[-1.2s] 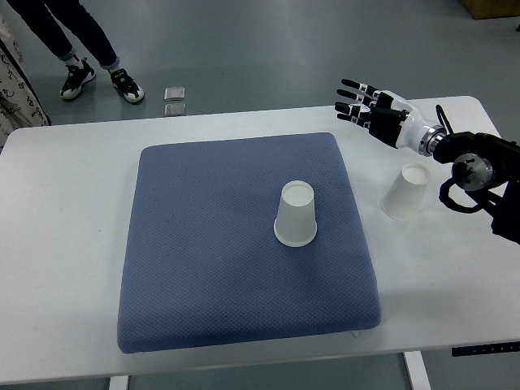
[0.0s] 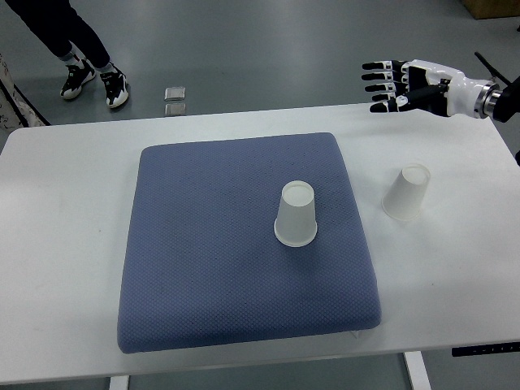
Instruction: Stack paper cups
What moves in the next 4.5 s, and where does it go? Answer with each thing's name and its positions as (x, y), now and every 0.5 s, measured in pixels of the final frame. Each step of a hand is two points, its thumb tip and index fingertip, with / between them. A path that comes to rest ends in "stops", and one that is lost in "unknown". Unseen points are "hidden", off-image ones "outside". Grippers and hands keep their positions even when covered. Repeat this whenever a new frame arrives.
white paper cup: (405, 193) (405, 193) (405, 192) (404, 187) (388, 164) (333, 152) (308, 171) (302, 185) (297, 203) (296, 211)
black and white robot hand: (370, 109)/(362, 66) (420, 177)/(387, 134) (427, 194)/(396, 157) (418, 189)/(396, 168) (404, 165)/(379, 144) (354, 151)/(320, 132) (330, 168)/(291, 154) (324, 182)/(285, 168) (326, 180)/(277, 152) (317, 148)/(290, 107)

